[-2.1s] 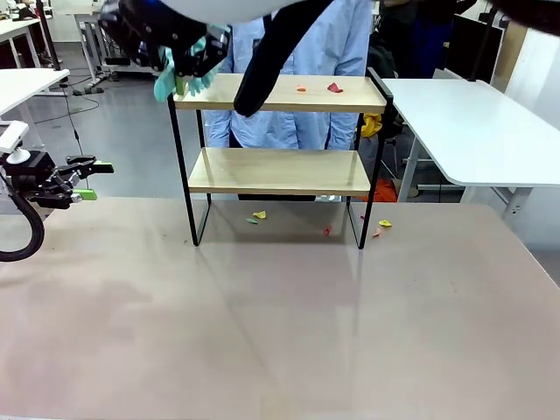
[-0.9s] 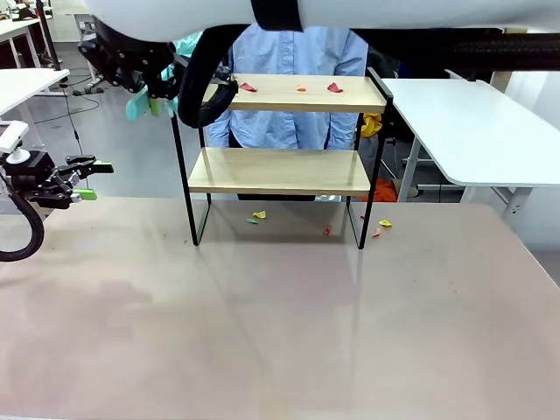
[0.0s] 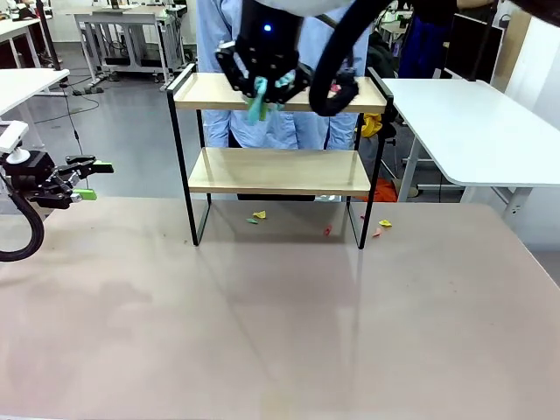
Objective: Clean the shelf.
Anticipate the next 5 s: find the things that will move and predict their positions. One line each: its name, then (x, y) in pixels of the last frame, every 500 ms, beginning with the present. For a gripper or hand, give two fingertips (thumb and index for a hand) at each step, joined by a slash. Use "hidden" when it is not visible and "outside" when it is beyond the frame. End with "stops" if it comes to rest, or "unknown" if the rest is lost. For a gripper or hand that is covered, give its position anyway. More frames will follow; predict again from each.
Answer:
turquoise microfiber duster: (267, 75) (333, 76) (351, 75) (357, 73) (271, 72) (267, 179) (348, 242) (374, 273) (378, 279) stops
red paper scrap: (334, 87) hidden hidden (408, 237) (408, 237) (408, 237) hidden (408, 237) stops
robot's right gripper: (261, 117)/(254, 115) (327, 117)/(320, 114) (365, 103)/(358, 100) (357, 105)/(350, 102) (311, 97)/(304, 94) (357, 180)/(355, 181) (434, 242)/(432, 245) (457, 283)/(456, 286) (461, 293)/(460, 296) stops

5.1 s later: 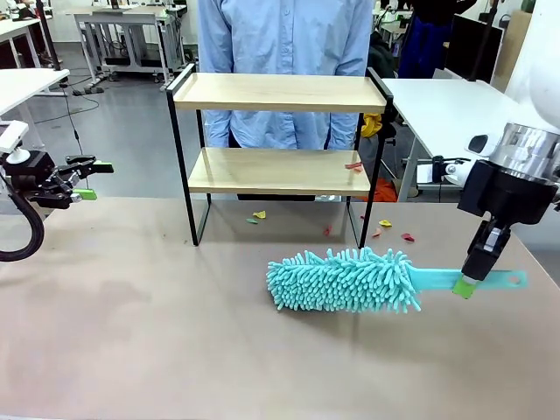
turquoise microfiber duster: (378, 280) (378, 280) (378, 280) (378, 280) (378, 280) (360, 272) (306, 263) (271, 261) (255, 255) (238, 246) (220, 236)
hand on the right: outside outside (291, 192)/(293, 210) (292, 192)/(293, 210) (292, 192)/(293, 210) (292, 192)/(293, 210) (312, 147)/(310, 161) outside outside outside outside
robot's right gripper: (461, 293)/(460, 296) (461, 293)/(460, 296) (461, 293)/(460, 296) (461, 293)/(460, 296) (461, 293)/(460, 296) (450, 290)/(447, 292) (361, 308)/(355, 310) (300, 313)/(293, 314) (296, 313)/(289, 314) (227, 300)/(220, 300) (206, 273)/(199, 272)

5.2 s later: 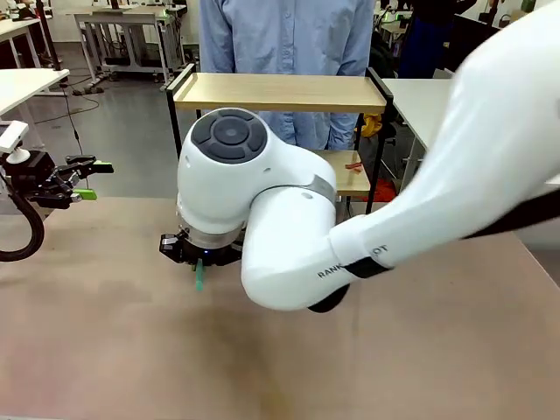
turquoise microfiber duster: (213, 233) (213, 233) (213, 233) (223, 229) (256, 224) (294, 222) (324, 221) (342, 220) (341, 217) (348, 220) (353, 226)
robot's right gripper: (201, 267)/(194, 267) (192, 266)/(186, 265) (192, 277)/(186, 276) (198, 274)/(192, 272) (244, 257)/(239, 255) (284, 260)/(279, 258) (333, 261)/(328, 260) (356, 256)/(351, 256) (351, 251)/(346, 251) (364, 241)/(358, 241) (392, 248)/(387, 251)

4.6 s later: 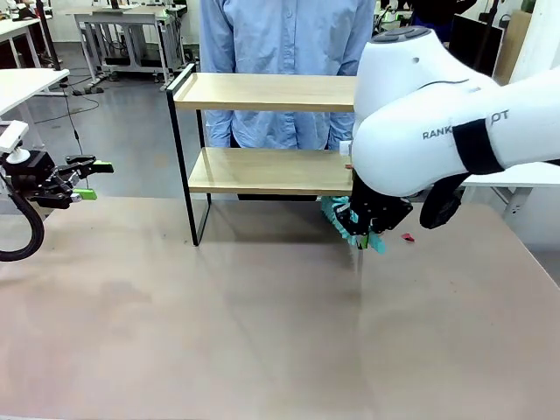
turquoise microfiber duster: (349, 221) (353, 227) (384, 249) (399, 266) (413, 283) (411, 283) (411, 283) (398, 261) (381, 232) (364, 203) (361, 201)
robot's left gripper: (96, 195)/(112, 169) (96, 195)/(112, 169) (96, 195)/(112, 169) (96, 195)/(112, 169) (96, 195)/(112, 169) (96, 195)/(112, 169) (96, 195)/(112, 169) (96, 195)/(112, 169) (59, 181)/(85, 151) (51, 186)/(85, 152) (71, 193)/(104, 161)
robot's right gripper: (368, 244)/(362, 244) (400, 248)/(395, 251) (457, 260)/(455, 264) (513, 298)/(513, 304) (521, 298)/(521, 303) (520, 298)/(520, 304) (520, 298)/(520, 304) (520, 298)/(520, 304) (514, 265)/(515, 270) (472, 212)/(475, 216) (460, 215)/(463, 219)

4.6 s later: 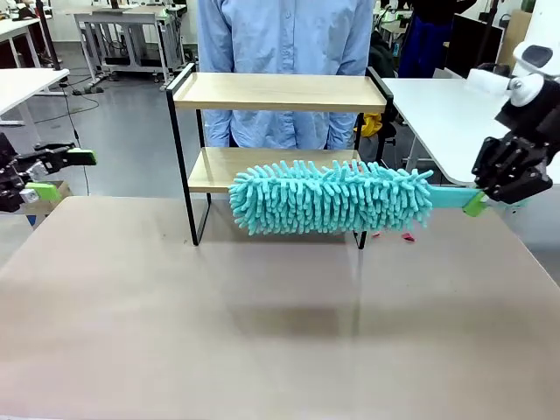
turquoise microfiber duster: (361, 198) (361, 202) (360, 206) (360, 205) (360, 205) (361, 206) (362, 207) stops
robot's left gripper: (60, 191)/(94, 158) (71, 193)/(104, 161) (106, 198)/(136, 163) (197, 203)/(213, 169) (245, 207)/(254, 179) (271, 215)/(279, 188) (289, 222)/(294, 197) (295, 220)/(298, 204) (296, 215)/(297, 209) stops
robot's right gripper: (464, 210)/(467, 214) (461, 214)/(464, 218) (461, 213)/(464, 217) (460, 213)/(463, 217) (460, 213)/(463, 217) (460, 213)/(463, 217) (461, 213)/(464, 217) (462, 213)/(465, 217) (461, 213)/(464, 217) (459, 196)/(479, 221) (519, 156)/(541, 167)

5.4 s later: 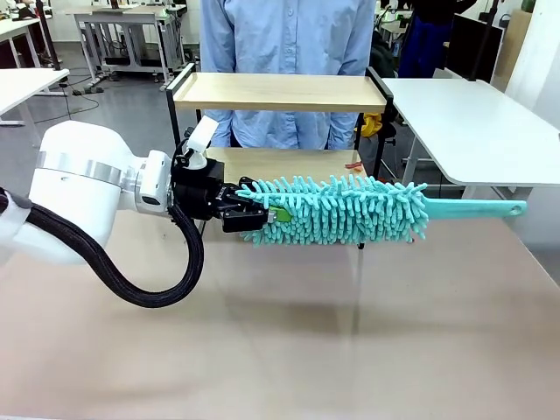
turquoise microfiber duster: (362, 210) (261, 144) (159, 79) (83, 62) (63, 101) (89, 144) (101, 162) stops
hand on the left: outside outside outside outside outside outside outside (186, 175)/(178, 182) (177, 165)/(173, 174) (161, 150)/(165, 162) (145, 134)/(157, 149)
robot's left gripper: (296, 216)/(296, 210) (274, 166)/(274, 160) (143, 29)/(141, 25) (43, 76)/(38, 75) (24, 106)/(17, 106) (77, 161)/(69, 161) (92, 170)/(84, 170) (90, 172)/(82, 172) (90, 172)/(82, 172) (90, 172)/(82, 172) (99, 173)/(65, 171)

